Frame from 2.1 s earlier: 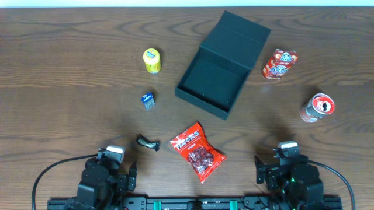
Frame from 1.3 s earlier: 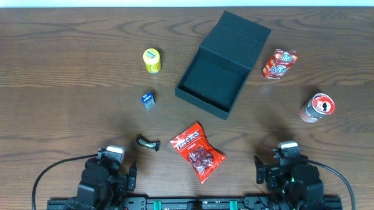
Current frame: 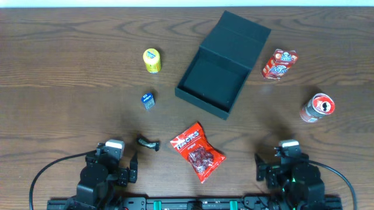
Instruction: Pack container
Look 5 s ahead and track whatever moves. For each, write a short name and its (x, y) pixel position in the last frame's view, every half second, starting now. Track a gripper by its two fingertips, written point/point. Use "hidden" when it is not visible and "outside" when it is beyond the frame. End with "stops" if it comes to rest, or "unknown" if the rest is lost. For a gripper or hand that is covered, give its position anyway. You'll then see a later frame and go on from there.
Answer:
robot's left gripper: (107, 147)/(136, 153) (121, 137)/(148, 148) (123, 112)/(153, 125) (130, 110)/(160, 120) (157, 70)/(184, 75) (179, 52)/(202, 54) (186, 60)/(207, 63) (183, 69)/(204, 69) (180, 83)/(203, 81) (173, 79)/(197, 79) (171, 87)/(194, 90)
robot's right gripper: (257, 155)/(287, 150) (259, 132)/(291, 126) (259, 129)/(291, 126) (249, 126)/(280, 125) (246, 128)/(277, 129) (235, 125)/(262, 129) (229, 119)/(253, 126) (228, 111)/(253, 119) (237, 98)/(261, 108) (246, 95)/(269, 107) (242, 89)/(264, 100)

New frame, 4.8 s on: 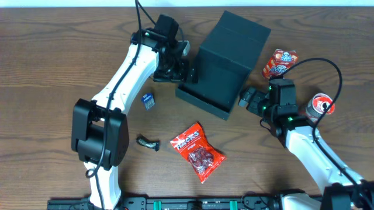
dark green lidded box: (223, 65) (223, 65) (224, 66) (230, 68) (229, 67) (229, 67) (225, 65) (220, 64) (217, 64) (213, 65) (212, 65)
robot's left gripper: (172, 80)/(196, 82) (175, 88)/(197, 92) (179, 86)/(200, 92) (191, 100)/(213, 106) (193, 101)/(216, 110) (187, 84)/(209, 94) (186, 91)/(208, 102) (186, 100)/(208, 109) (185, 102)/(207, 110) (179, 90)/(203, 100) (152, 87)/(182, 100)
robot's right gripper: (242, 92)/(265, 104) (241, 84)/(263, 95) (240, 80)/(261, 90) (236, 77)/(257, 87) (235, 74)/(256, 83) (234, 73)/(254, 81) (230, 72)/(251, 79) (222, 68)/(242, 75) (221, 68)/(241, 75) (225, 69)/(249, 73) (226, 108)/(253, 104)

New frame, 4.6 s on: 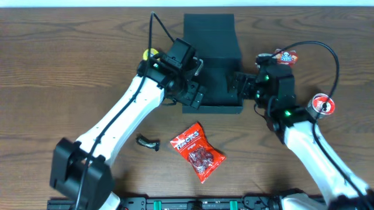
red Hacks candy bag: (198, 152) (198, 152) (198, 152) (198, 152) (198, 152) (198, 152) (198, 151) (200, 149) (200, 146) (199, 143) (198, 122)
robot's left gripper: (176, 89)/(201, 100) (143, 89)/(174, 102) (117, 101)/(152, 109) (104, 101)/(142, 106) (97, 102)/(136, 104) stops
robot's right gripper: (228, 74)/(252, 77) (222, 121)/(249, 114) (206, 156)/(232, 143) (201, 161)/(227, 147) (197, 162)/(221, 146) (194, 163)/(218, 148) (194, 160)/(215, 149) (200, 156)/(208, 152) (201, 152)/(202, 151) (201, 149)/(201, 149) (198, 128)/(198, 128)

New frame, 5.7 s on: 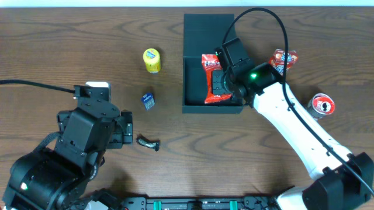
red Hacks candy bag: (217, 79) (214, 85) (220, 83) (222, 82) (222, 84) stops
robot's right gripper: (221, 81)/(221, 81) (217, 87)/(217, 87) (229, 83)/(229, 83) (223, 85)/(223, 85) (224, 84)/(224, 84) (211, 85)/(238, 83) (230, 79)/(263, 78) (264, 108)/(297, 118) (272, 121)/(301, 136) (288, 111)/(315, 127) (301, 108)/(327, 124)

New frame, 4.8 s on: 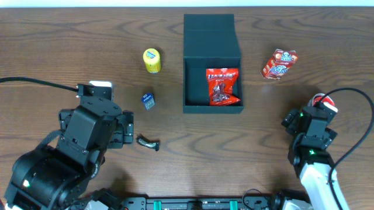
small red Pringles can: (317, 108) (317, 108) (316, 107) (315, 107) (315, 106) (314, 106) (314, 106) (314, 106) (312, 105) (301, 103) (281, 100)
robot's left gripper: (84, 111)/(124, 113) (84, 111)/(124, 113) (89, 106)/(129, 110) (94, 104)/(132, 108) (94, 104)/(133, 108) (95, 105)/(134, 109) (96, 105)/(134, 109) (96, 105)/(134, 109) (96, 105)/(134, 109) (96, 105)/(134, 109) (91, 110)/(130, 113)
robot's right gripper: (298, 112)/(324, 128) (299, 102)/(324, 117) (306, 100)/(331, 116) (303, 100)/(328, 114) (306, 101)/(326, 112) (307, 102)/(325, 111) (307, 102)/(323, 110) (307, 102)/(322, 110) (307, 102)/(321, 110) (299, 100)/(313, 107) (276, 98)/(292, 102)

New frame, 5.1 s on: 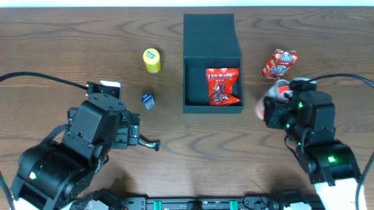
small red Pringles can: (276, 100) (235, 94) (198, 87) (204, 88) (200, 89) stops
robot's left gripper: (92, 112)/(131, 116) (88, 119)/(128, 124) (82, 127)/(122, 131) stops
robot's right gripper: (267, 99)/(283, 101) (210, 100)/(225, 100) (190, 89)/(204, 89) (199, 89)/(212, 89) (194, 93)/(206, 94) (189, 94)/(201, 94) (181, 94)/(207, 94) (181, 86)/(206, 82) (191, 79)/(207, 57) (191, 90)/(203, 68) (194, 88)/(206, 68)

